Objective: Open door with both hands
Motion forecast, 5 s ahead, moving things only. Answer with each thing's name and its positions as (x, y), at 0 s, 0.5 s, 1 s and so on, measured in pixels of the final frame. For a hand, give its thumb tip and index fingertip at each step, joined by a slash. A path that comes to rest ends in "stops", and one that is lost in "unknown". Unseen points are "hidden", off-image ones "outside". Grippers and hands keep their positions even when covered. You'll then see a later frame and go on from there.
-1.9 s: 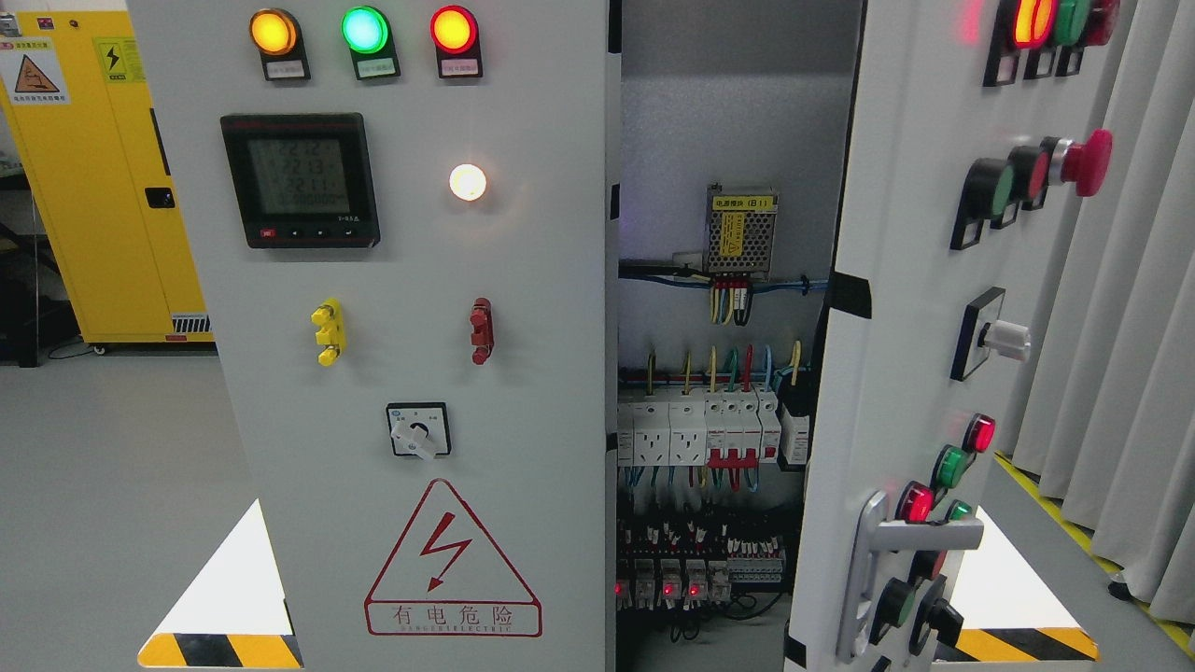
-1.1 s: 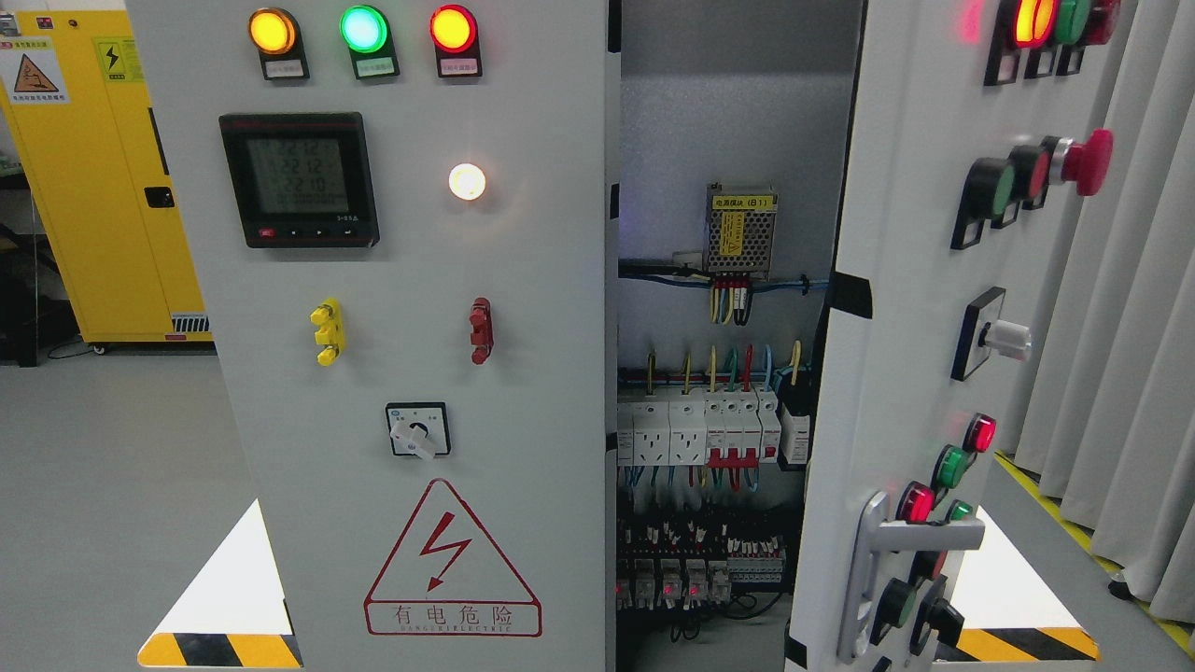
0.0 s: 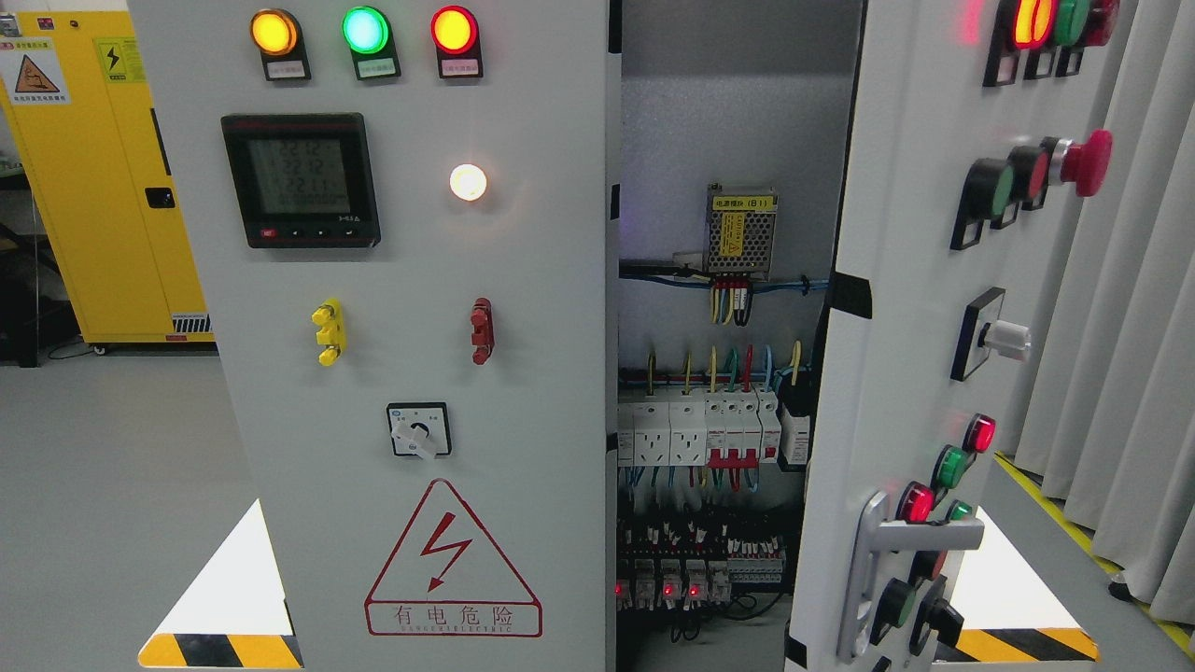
grey cabinet door with buttons and handle: (937, 332) (937, 332) (937, 332) (937, 332) (937, 332) (937, 332) (937, 332) (945, 332) (1024, 341) (1073, 348) (1090, 350)
left robot hand: outside outside (435, 650)/(545, 633) (475, 567)/(592, 553) (541, 430)/(671, 419) (600, 331)/(754, 319) (681, 303)/(828, 288) (779, 310)/(910, 304) (882, 332)/(1009, 330) (988, 355)/(1106, 353) (1128, 395)/(1179, 387)

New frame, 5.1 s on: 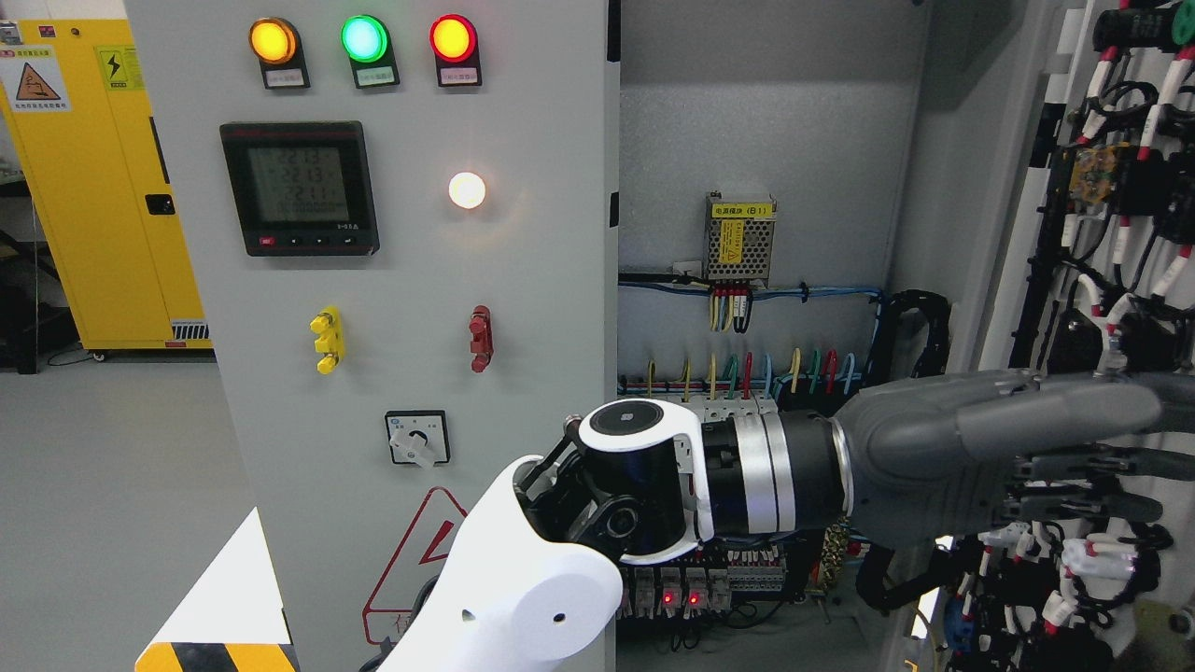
left robot hand: (1158, 403)/(1193, 394) (1193, 409)/(1193, 399) (1193, 454)/(1193, 433) (1116, 471)/(1148, 446) (1036, 489)/(1100, 458) outside outside outside outside outside outside

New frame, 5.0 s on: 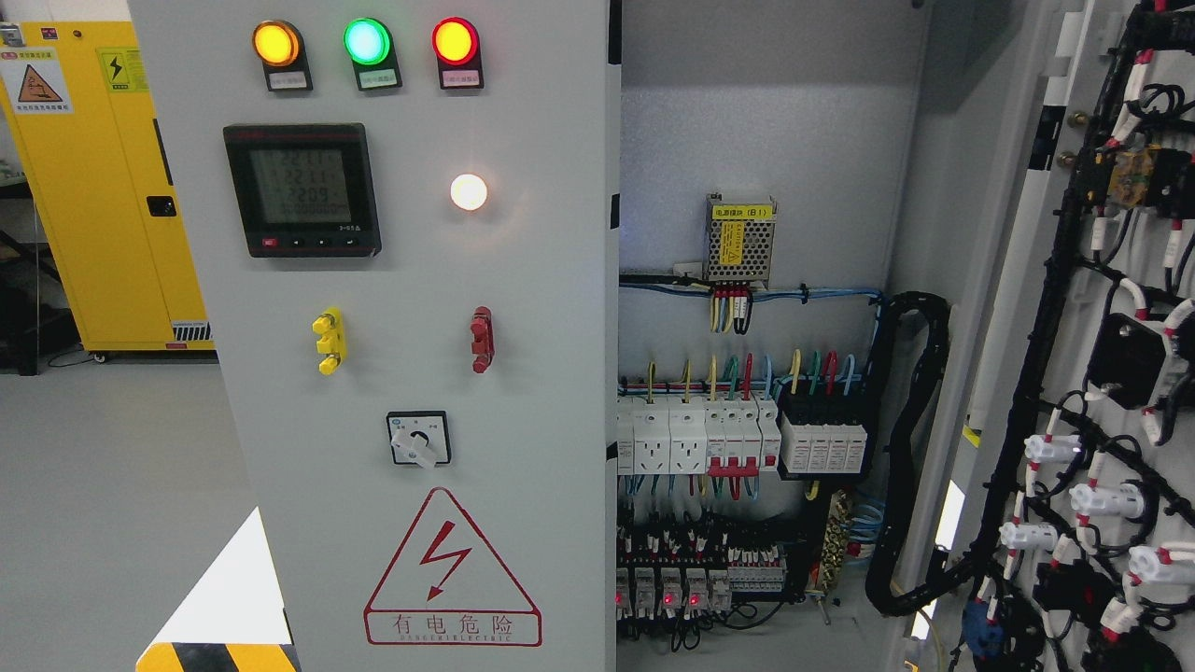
right robot hand: outside outside outside (695, 670)/(738, 629) (684, 634)/(728, 584) (667, 571)/(711, 507) (650, 508)/(694, 430) (640, 445)/(685, 369) (637, 409)/(672, 346) (632, 399)/(655, 337) (627, 394)/(636, 332)

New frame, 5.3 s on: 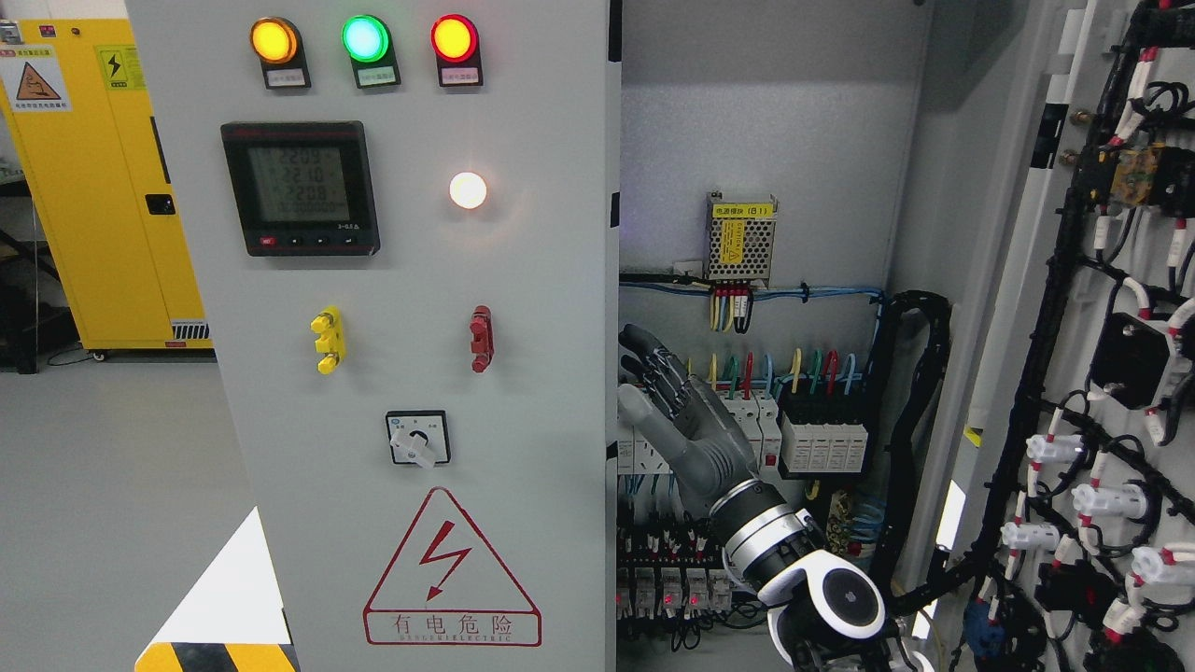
grey cabinet door with meter and warning sign: (401, 327) (401, 327) (401, 327) (401, 327) (401, 327) (401, 327) (401, 327) (368, 328) (335, 330) (200, 345) (111, 357)
right robot hand: (624, 390)/(624, 329) (627, 383)/(611, 325) (632, 375)/(601, 322) (631, 371)/(596, 321) (629, 368)/(592, 319) (635, 360)/(590, 314) (633, 360)/(586, 319) (633, 369)/(580, 325) (633, 379)/(574, 330) (611, 422)/(543, 365) (541, 509)/(471, 440)

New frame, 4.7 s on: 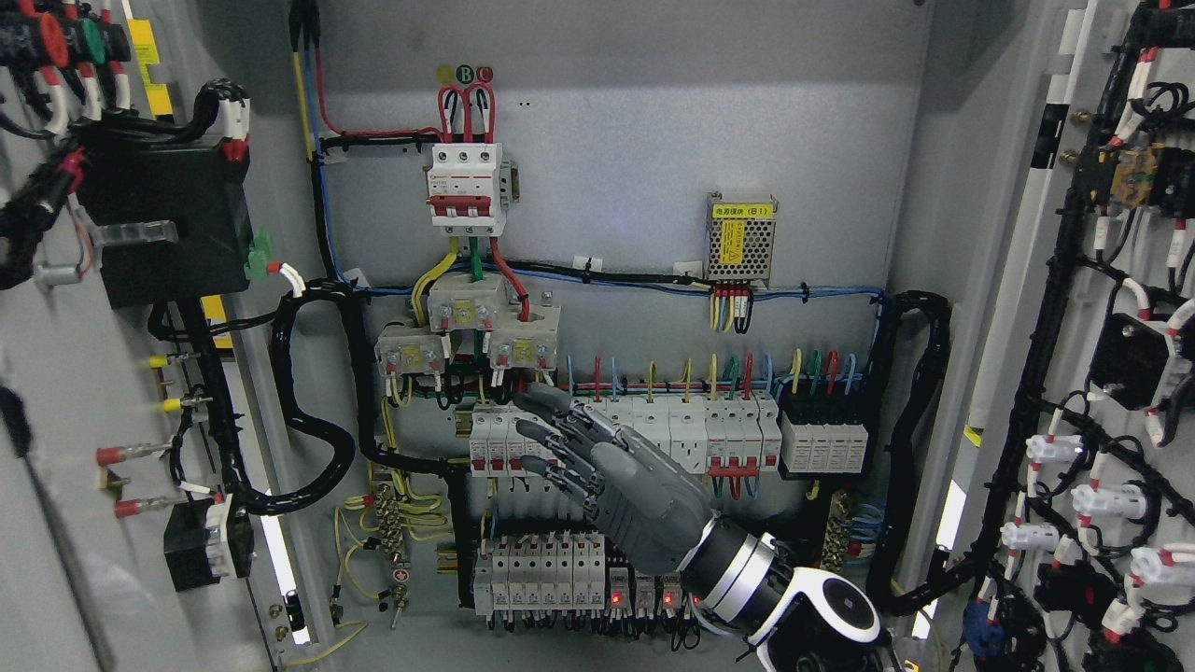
right robot hand: (596, 450)/(523, 388) (502, 550)/(435, 476) (387, 668)/(322, 584) (332, 670)/(256, 637) outside outside (215, 670)/(142, 668) outside outside outside (504, 670)/(482, 659)

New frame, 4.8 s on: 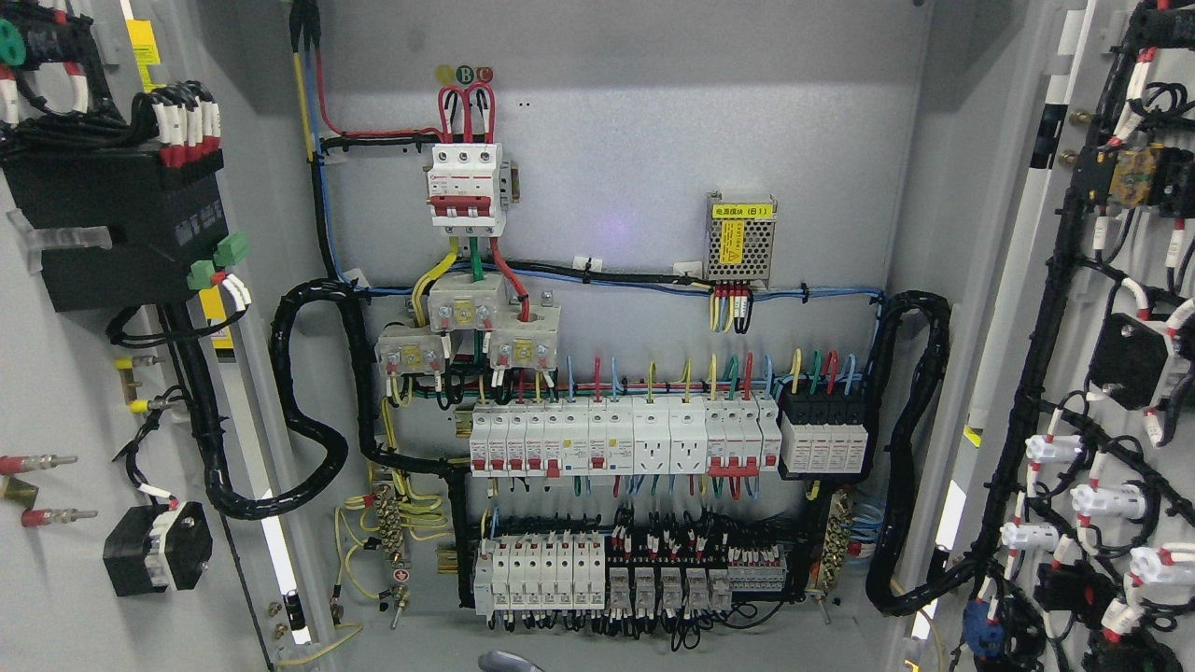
grey cabinet door with meter and warning sign: (103, 360) (103, 360) (103, 360) (103, 360) (103, 360) (100, 360) (96, 360) (90, 360) (84, 360) stops

